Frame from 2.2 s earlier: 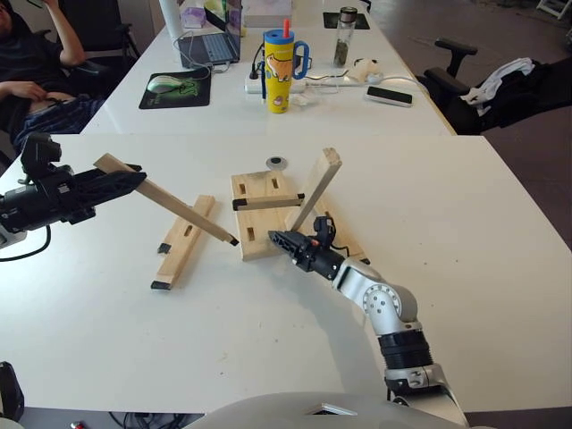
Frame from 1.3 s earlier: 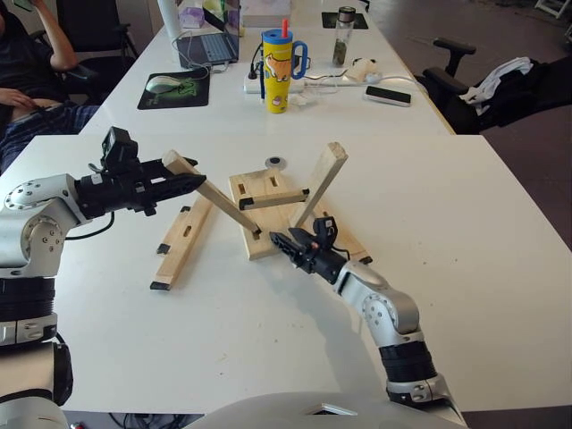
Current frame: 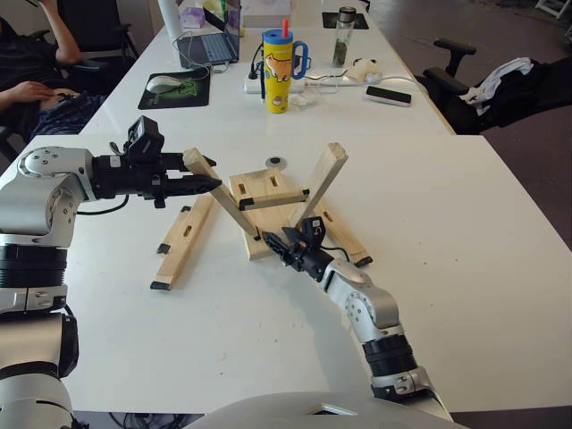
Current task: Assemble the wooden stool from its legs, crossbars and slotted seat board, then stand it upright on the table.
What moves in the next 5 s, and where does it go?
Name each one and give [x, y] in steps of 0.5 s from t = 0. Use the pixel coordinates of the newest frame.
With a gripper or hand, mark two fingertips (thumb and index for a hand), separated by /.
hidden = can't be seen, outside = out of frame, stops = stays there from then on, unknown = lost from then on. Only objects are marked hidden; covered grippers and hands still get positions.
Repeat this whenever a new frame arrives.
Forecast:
slotted wooden seat board: [267, 212] [270, 212] [272, 212] [273, 213] [275, 212] [277, 211] stops
wooden stool leg: [221, 194] [225, 198] [234, 200] [239, 200] [240, 198] [242, 198] [245, 198] [243, 195] [241, 196] stops
wooden stool leg: [318, 186] [321, 186] [323, 187] [324, 188] [325, 187] [327, 185] [331, 184] [329, 182] [327, 181] [328, 181] [326, 186]
wooden crossbar with black ends: [273, 199] [276, 199] [279, 201] [280, 201] [281, 200] [284, 199] [287, 198] [285, 196] stops
left gripper: [216, 164]/[222, 182] [223, 172]/[227, 193] [234, 174]/[239, 196] [240, 175]/[245, 196] [241, 174]/[246, 194] [243, 172]/[248, 192] [247, 171]/[252, 191] [245, 173]/[250, 193] [223, 167]/[231, 185] [161, 57]/[169, 64] [249, 102]/[257, 105]
right gripper: [263, 232]/[282, 227] [265, 231]/[284, 227] [265, 234]/[285, 228] [265, 235]/[282, 228] [263, 181]/[271, 177] [270, 163]/[274, 161] [284, 192]/[289, 190] [281, 226]/[285, 224] [276, 231]/[280, 229] [275, 231]/[279, 228] [269, 234]/[273, 231]
hand on the right: [34, 1]/[27, 0] outside [42, 4]/[35, 1] [43, 5]/[35, 1] [43, 5]/[35, 1] [44, 4]/[36, 1] [46, 4]/[38, 1] [40, 5]/[33, 1] [34, 3]/[27, 1] stops

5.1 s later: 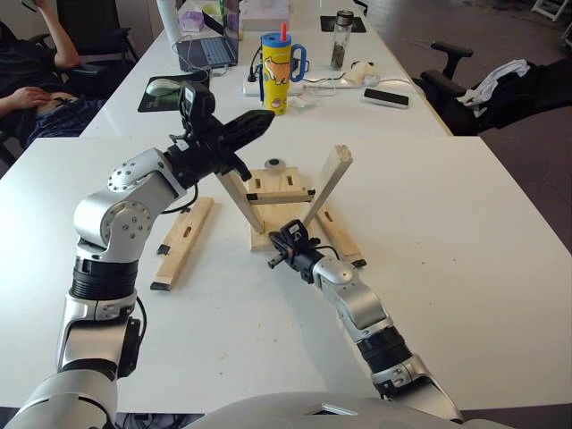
slotted wooden seat board: [277, 207] [280, 208] [281, 207] [274, 203] [274, 203] [274, 201] [269, 198] [263, 204] [252, 217] [246, 224] [246, 225]
wooden stool leg: [238, 192] [239, 190] [241, 191] [237, 186] [234, 189] [238, 188] [233, 185] [219, 185] [192, 185] [178, 187] [177, 185]
wooden stool leg: [325, 187] [326, 188] [326, 189] [321, 182] [317, 184] [319, 178] [313, 174] [296, 186] [258, 212] [232, 225] [226, 227]
wooden crossbar with black ends: [280, 197] [280, 197] [282, 198] [277, 191] [275, 193] [278, 190] [272, 187] [258, 193] [227, 204] [209, 211] [204, 210]
left gripper: [267, 111]/[274, 114] outside [221, 105]/[227, 106] [179, 156]/[183, 156] [194, 170]/[198, 170] [199, 143]/[203, 143] [166, 145]/[170, 146] [207, 236]/[210, 239] [232, 281]/[234, 285] [252, 292]/[255, 297] [257, 284]/[260, 289]
right gripper: [268, 234]/[272, 231] [267, 233]/[270, 230] [271, 224]/[274, 221] [294, 193]/[298, 191] [345, 194]/[349, 192] [333, 168]/[337, 166] [328, 175]/[332, 173] [288, 158]/[291, 155] [238, 194]/[241, 190] [245, 204]/[248, 201] [292, 211]/[295, 208]
hand on the left: [51, 95]/[47, 102] outside [54, 96]/[50, 103] [47, 87]/[43, 93] outside outside [73, 96]/[74, 106] [67, 89]/[68, 99] [65, 83]/[73, 93] [59, 87]/[69, 95] [52, 86]/[59, 94]

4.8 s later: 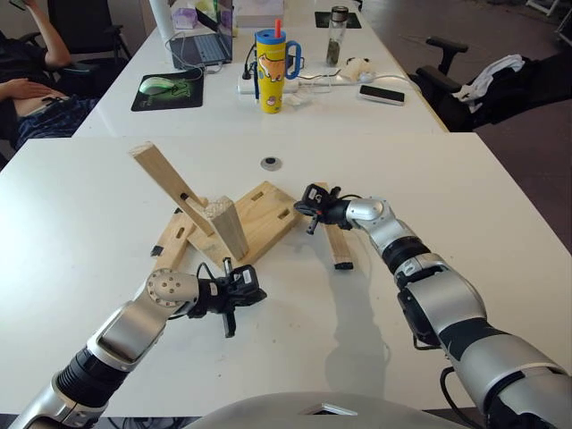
slotted wooden seat board: [243, 225] [251, 225] [261, 235] [271, 240] [281, 237] [287, 236] stops
wooden stool leg: [173, 189] [182, 180] [198, 178] [217, 173] [235, 164] [246, 159] stops
wooden stool leg: [228, 228] [224, 225] [249, 182] [280, 154] [302, 154] [315, 154] stops
wooden crossbar with black ends: [203, 213] [207, 207] [228, 185] [252, 170] [270, 166] [281, 164] stops
wooden crossbar with black ends: [175, 230] [175, 230] [174, 229] [172, 229] [171, 229] [171, 229] [171, 229] [172, 229] [173, 229] [152, 89] [266, 123]
left gripper: [264, 291]/[266, 296] [247, 273]/[250, 278] [233, 247]/[236, 252] [212, 215]/[218, 220] [186, 182]/[197, 188] [143, 181]/[164, 187] [148, 218]/[169, 227] [158, 230]/[174, 239] [162, 233]/[174, 239] [138, 110]/[161, 115] [248, 138]/[265, 149]
right gripper: [293, 206]/[296, 204] [291, 217]/[293, 214] [277, 248]/[279, 244] [277, 247]/[278, 244] [289, 217]/[293, 214] [293, 203]/[300, 200] [288, 207]/[298, 201] [287, 208]/[297, 202] [289, 206]/[299, 201] [286, 189]/[300, 186] [300, 114]/[311, 120]
hand on the left: [51, 88]/[61, 96] [53, 84]/[57, 92] [52, 85]/[51, 93] [49, 87]/[46, 94] [46, 87]/[43, 95] stops
hand on the right: [21, 3]/[14, 1] [31, 2]/[24, 0] [34, 2]/[27, 0] [32, 2]/[25, 0] stops

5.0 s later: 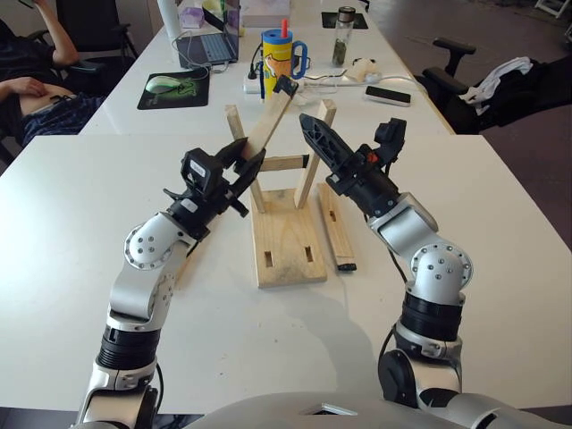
wooden crossbar with black ends: [266, 123] [282, 162] [308, 170] [334, 179] [359, 188] [357, 191] [355, 195] [347, 196] stops
left gripper: [248, 138]/[265, 149] [267, 168]/[282, 181] [252, 163]/[274, 177] [237, 157]/[266, 173] [223, 152]/[257, 168] [225, 154]/[259, 171] [227, 157]/[261, 174] [229, 157]/[262, 174] stops
right gripper: [300, 114]/[311, 120] [298, 124]/[307, 119] [322, 137]/[332, 133] [347, 150]/[357, 147] [372, 163]/[382, 161] [369, 166]/[378, 165] [365, 170]/[374, 168] [347, 175]/[356, 173] [338, 186]/[352, 183] [351, 143]/[364, 141] [359, 106]/[364, 105]

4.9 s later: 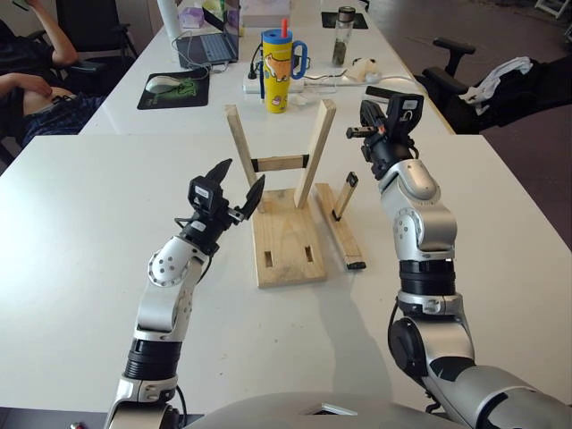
wooden crossbar with black ends: [345, 197] [344, 197] [338, 198] [347, 197] [341, 198] [342, 198] [344, 198] [347, 198] [345, 198] [365, 178] [400, 145]
wooden stool leg: [340, 226] [340, 226] [340, 226] [340, 226] [340, 226] [340, 226] [340, 226] [340, 226] [340, 226] [352, 205] [371, 170]
left gripper: [232, 158]/[265, 174] [233, 157]/[266, 173] [231, 163]/[265, 178] [233, 157]/[266, 173] [232, 158]/[266, 173] [230, 158]/[264, 173] [223, 160]/[256, 174] stops
right gripper: [363, 101]/[367, 100] [346, 125]/[350, 124] [325, 138]/[330, 137] [362, 88]/[367, 87] [376, 62]/[381, 61] [341, 124]/[346, 123] [343, 136]/[348, 135] [308, 204]/[315, 200] [324, 231]/[343, 224] [342, 223]/[366, 218] [360, 191]/[385, 190]

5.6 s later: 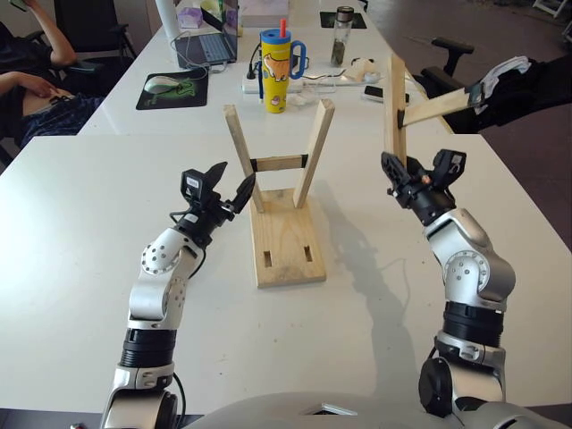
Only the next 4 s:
slotted wooden seat board: [287, 236] [287, 236] [287, 236] [287, 236] [287, 236] [287, 236] [287, 235] [286, 227] [285, 220]
wooden stool leg: [246, 159] [246, 159] [246, 159] [246, 159] [246, 159] [246, 159] [245, 158] [242, 153] [238, 149]
wooden stool leg: [315, 154] [315, 154] [315, 154] [315, 154] [315, 154] [315, 154] [314, 152] [308, 145] [303, 139]
wooden crossbar with black ends: [281, 164] [281, 164] [281, 164] [281, 164] [281, 164] [281, 164] [280, 162] [276, 157] [272, 151]
wooden crossbar with black ends: [441, 105] [386, 123] [363, 160] [357, 175] [351, 184] [320, 184] [264, 165] [267, 169] [270, 174]
wooden stool leg: [395, 128] [332, 158] [316, 202] [315, 219] [311, 227] [284, 222] [231, 198] stops
left gripper: [227, 162]/[256, 173] [263, 177]/[282, 185] [264, 178]/[285, 182] [267, 180]/[282, 183] [269, 184]/[277, 186] [247, 185]/[254, 187] [196, 167]/[204, 170] [203, 167]/[212, 174] [211, 167]/[221, 179]
right gripper: [382, 153]/[408, 157] [343, 195]/[362, 186] [339, 236]/[349, 222] [341, 252]/[348, 236] [342, 259]/[346, 242] [338, 261]/[335, 243] [317, 287]/[325, 255] [312, 255]/[325, 234] [307, 223]/[326, 214]

